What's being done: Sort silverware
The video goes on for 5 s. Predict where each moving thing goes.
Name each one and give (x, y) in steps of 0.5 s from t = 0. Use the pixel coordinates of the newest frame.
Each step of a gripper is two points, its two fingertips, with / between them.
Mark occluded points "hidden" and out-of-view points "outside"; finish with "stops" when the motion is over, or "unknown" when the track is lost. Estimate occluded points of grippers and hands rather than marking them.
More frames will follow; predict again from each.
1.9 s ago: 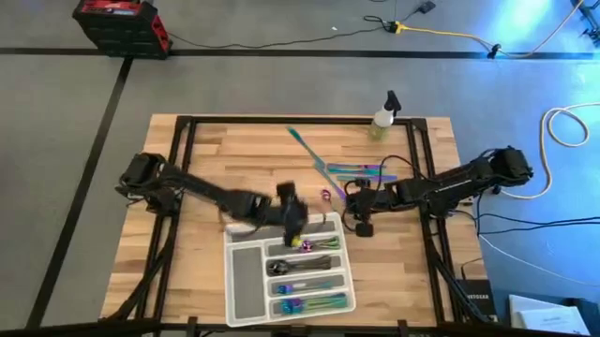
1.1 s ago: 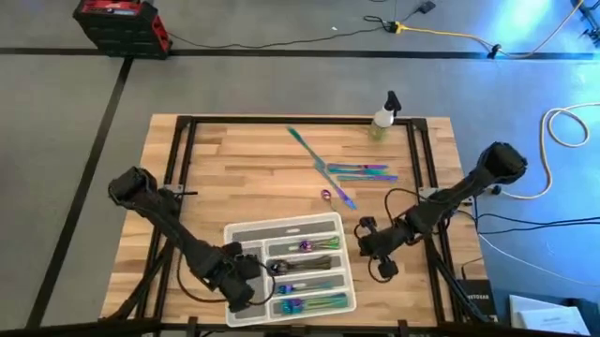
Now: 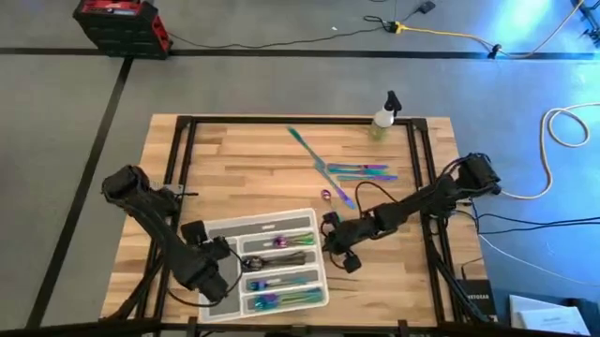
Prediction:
small iridescent spoon: (332, 206) (332, 206) (332, 206) (332, 206) (332, 206) (331, 206) (328, 207) (323, 209) (319, 211) (317, 213) (315, 215)
left gripper: (212, 275)/(217, 271) (232, 253)/(241, 227) (259, 230)/(250, 220) (269, 247)/(270, 238) (268, 253)/(271, 243) (270, 248)/(275, 237) (274, 234)/(279, 225) (278, 220)/(282, 212) (283, 211)/(286, 206) (290, 213)/(292, 208) (296, 215)/(298, 210)
right gripper: (323, 250)/(322, 246) (323, 216)/(323, 211) (326, 202)/(326, 192) (327, 207)/(328, 195) (326, 208)/(331, 199) (328, 209)/(332, 203) (325, 209)/(328, 206) (319, 209)/(321, 206) (314, 211)/(316, 208) (311, 213)/(313, 210) (308, 216)/(310, 212)

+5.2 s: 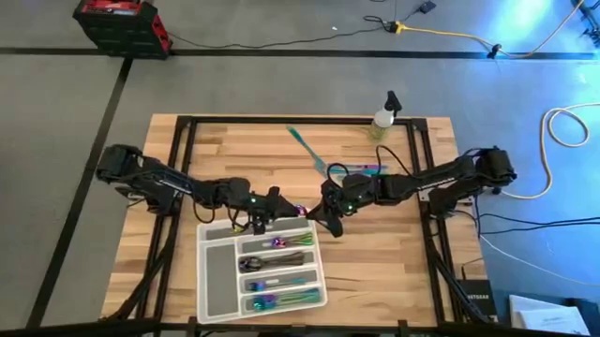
small iridescent spoon: (314, 216) (314, 216) (314, 217) (313, 218) (314, 210) (307, 202) (298, 194) (289, 186) (291, 208) (293, 224) (293, 236)
left gripper: (299, 215)/(300, 211) (302, 212)/(303, 208) (304, 212)/(305, 208) (305, 209)/(306, 206) (305, 201)/(305, 198) (297, 196)/(297, 193) (288, 192)/(287, 189) (279, 188)/(277, 185) (280, 214)/(278, 211) (279, 230)/(278, 227) (279, 243)/(279, 239)
right gripper: (307, 217)/(308, 213) (307, 217)/(308, 213) (307, 217)/(308, 213) (306, 215)/(308, 211) (304, 216)/(306, 205) (314, 195)/(321, 185) (327, 168)/(340, 163) (340, 141)/(359, 140) (350, 149)/(369, 152) (350, 160)/(365, 156) (349, 169)/(361, 159)

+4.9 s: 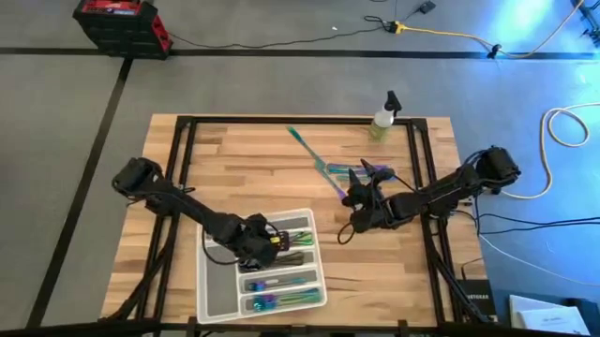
left gripper: (278, 242)/(278, 239) (279, 243)/(279, 240) (279, 243)/(279, 240) (279, 245)/(280, 237) (278, 242)/(280, 232) (293, 223)/(287, 209) (308, 220)/(305, 207) (309, 201)/(309, 188) (302, 180)/(301, 167) (300, 175)/(299, 163) (300, 175)/(299, 163)
right gripper: (350, 168)/(361, 159) (348, 169)/(360, 159) (348, 169)/(360, 159) (348, 170)/(359, 160) (348, 175)/(359, 165) (344, 177)/(355, 165) (336, 183)/(344, 171) (328, 186)/(335, 175) (328, 188)/(335, 180) (328, 189)/(333, 183) (327, 190)/(331, 186)

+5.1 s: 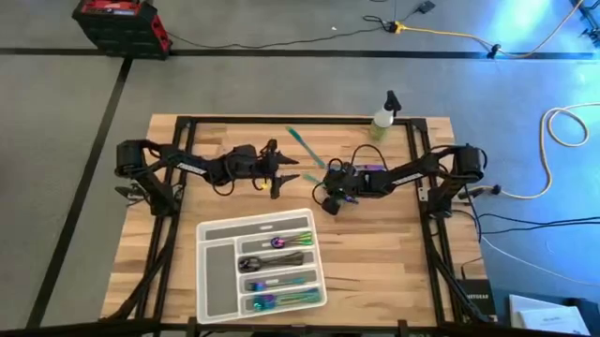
left gripper: (300, 175)/(299, 163) (301, 181)/(301, 169) (302, 187)/(303, 175) (302, 190)/(304, 179) (302, 191)/(305, 181) (305, 192)/(307, 185) (306, 192)/(307, 188) (309, 193)/(310, 190) (315, 196)/(316, 192) (324, 198)/(324, 195) (330, 199)/(330, 198)
right gripper: (327, 190)/(330, 186) (324, 191)/(327, 187) (322, 192)/(324, 188) (320, 192)/(322, 189) (320, 193)/(322, 189) (320, 195)/(322, 191) (326, 196)/(328, 192) (333, 197)/(335, 192) (341, 198)/(342, 193) (348, 199)/(350, 195) (353, 202)/(354, 198)

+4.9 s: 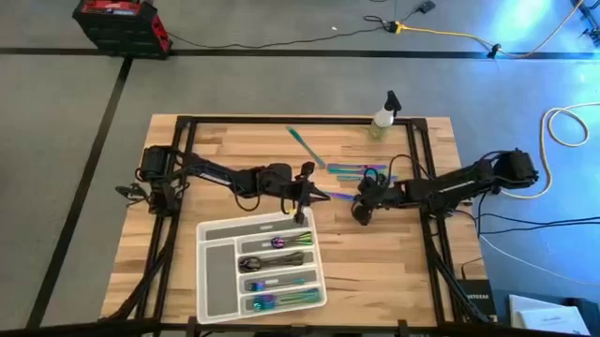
purple-handled iridescent knife: (334, 195) (327, 203) (321, 212) (316, 202) (316, 202) (316, 202) (316, 201) (318, 198) (320, 194) (321, 189) (322, 189)
left gripper: (330, 199)/(330, 198) (330, 200)/(330, 198) (331, 200)/(331, 198) (325, 198)/(325, 195) (301, 196)/(301, 192) (292, 210)/(293, 206) (292, 210)/(293, 206) (292, 210)/(293, 206) (292, 210)/(293, 206) (291, 218)/(292, 215) (295, 211)/(296, 207)
right gripper: (354, 200)/(355, 196) (349, 211)/(350, 207) (343, 222)/(345, 218) (341, 211)/(343, 208) (336, 222)/(337, 217) (322, 219)/(323, 210) (316, 207)/(317, 196) (318, 195)/(320, 184) (321, 183)/(323, 172) (321, 183)/(325, 173) (324, 193)/(328, 184)

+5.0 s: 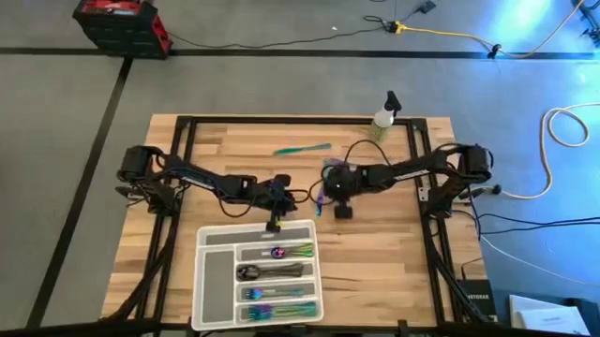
purple-handled iridescent knife: (322, 189) (322, 187) (319, 186) (319, 186) (318, 186) (314, 185) (313, 181) (314, 179) (314, 179) (312, 181) (307, 186)
left gripper: (295, 211)/(296, 207) (270, 220)/(272, 216) (231, 255)/(233, 251) (228, 258)/(231, 255) (221, 257)/(224, 254) (226, 246)/(229, 242) (243, 217)/(244, 213) (271, 186)/(271, 182) (287, 181)/(286, 176) (286, 190)/(285, 183) (282, 201)/(281, 191)
right gripper: (324, 193)/(328, 184) (318, 200)/(324, 195) (313, 199)/(319, 195) (313, 199)/(319, 195) (312, 200)/(318, 196) (308, 195)/(313, 190) (304, 188)/(310, 182) (312, 177)/(317, 171) (317, 171)/(322, 165) (313, 174)/(318, 168) (307, 179)/(313, 173)

